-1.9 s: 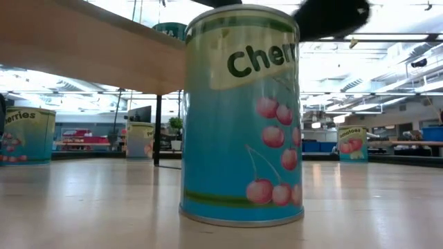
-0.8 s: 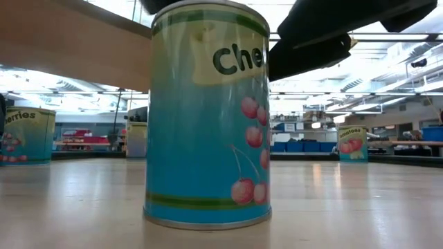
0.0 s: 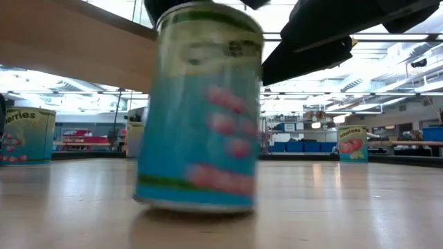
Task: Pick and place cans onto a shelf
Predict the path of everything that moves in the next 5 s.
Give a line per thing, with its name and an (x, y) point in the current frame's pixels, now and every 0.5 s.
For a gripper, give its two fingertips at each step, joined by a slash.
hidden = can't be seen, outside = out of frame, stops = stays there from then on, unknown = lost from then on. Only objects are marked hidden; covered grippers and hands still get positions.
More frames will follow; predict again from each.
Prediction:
cherries can: (200, 108) (202, 1) hidden hidden hidden hidden hidden hidden hidden hidden hidden
robot's left gripper: (231, 77)/(255, 30) (222, 83)/(234, 37) (134, 23)/outside outside outside outside outside outside outside outside outside
robot's right gripper: (285, 46)/(259, 80) (285, 46)/(259, 80) (286, 46)/(259, 80) (309, 29)/(272, 75) outside/(281, 60) outside/(281, 59) (312, 2)/(273, 61) outside/(270, 59) outside/(270, 60) outside/(277, 55) outside/(273, 56)

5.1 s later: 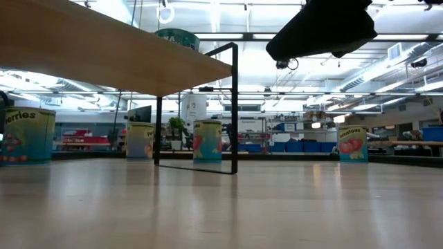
robot's right gripper: outside/(272, 54) outside/(271, 53) outside/(272, 53) outside/(267, 45) outside/(266, 39) outside/(265, 38) outside/(266, 39) outside/(263, 34) outside/(262, 27) (316, 4)/(251, 32) (304, 12)/(247, 37)

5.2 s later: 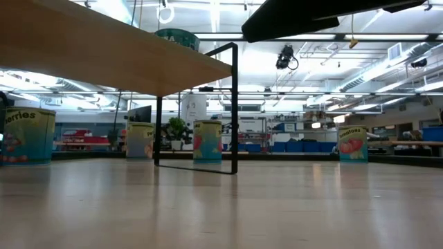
robot's left gripper: outside outside outside outside outside outside outside outside (54, 122)/(143, 80) outside outside
robot's right gripper: (305, 12)/(247, 37) (301, 5)/(246, 34) (302, 6)/(246, 34) (304, 11)/(247, 37) (304, 10)/(247, 37) (304, 10)/(247, 37) (304, 10)/(247, 37) (317, 16)/(253, 43) outside/(292, 4) outside outside

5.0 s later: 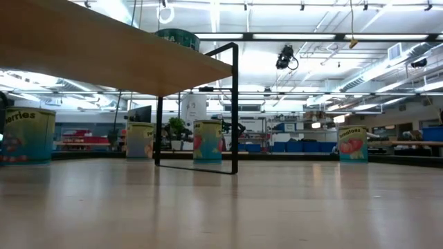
cherries can: hidden hidden hidden (99, 4) (94, 4) (86, 4) stops
robot's left gripper: outside outside outside outside outside outside (116, 7)/outside (118, 11)/outside outside outside (66, 60)/(58, 54)
robot's right gripper: outside outside outside outside outside outside/(176, 13) outside/(173, 7) outside/(176, 23) outside/(177, 24) outside/(218, 6) outside/(243, 8)

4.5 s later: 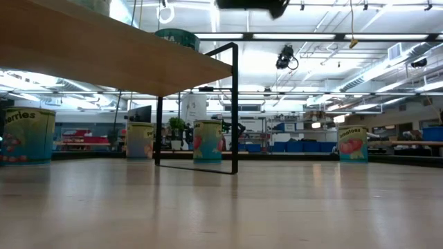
cherries can: (27, 136) (27, 136) (27, 136) (27, 136) (27, 136) (27, 136) (29, 136) (39, 136) (44, 125) (65, 89) (82, 66)
robot's left gripper: outside (66, 60)/(58, 54) (45, 98)/(31, 97) (47, 100)/(29, 100) (38, 101)/(16, 104) (31, 107)/(7, 111) (35, 112)/(23, 115) (39, 112)/(39, 112) (37, 102)/(37, 102) (58, 61)/(58, 61) (79, 23)/(79, 23)
robot's right gripper: outside/(218, 6) outside/(243, 8) outside/(236, 17) outside/(236, 17) outside/(237, 18) (237, 1)/(239, 21) (237, 1)/(239, 21) (237, 1)/(239, 21) (237, 1)/(239, 20) (233, 0)/(235, 19) outside

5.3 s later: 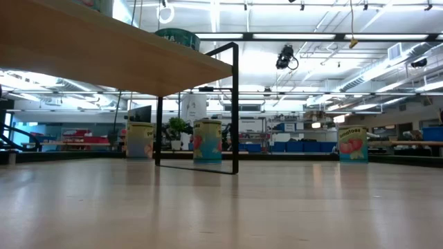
cherries can: (87, 3) (87, 3) (91, 3) (95, 4) (96, 4) (96, 4) (97, 5) stops
robot's left gripper: (76, 5)/(76, 5) outside outside outside outside outside outside outside outside outside (95, 12)/(94, 12)

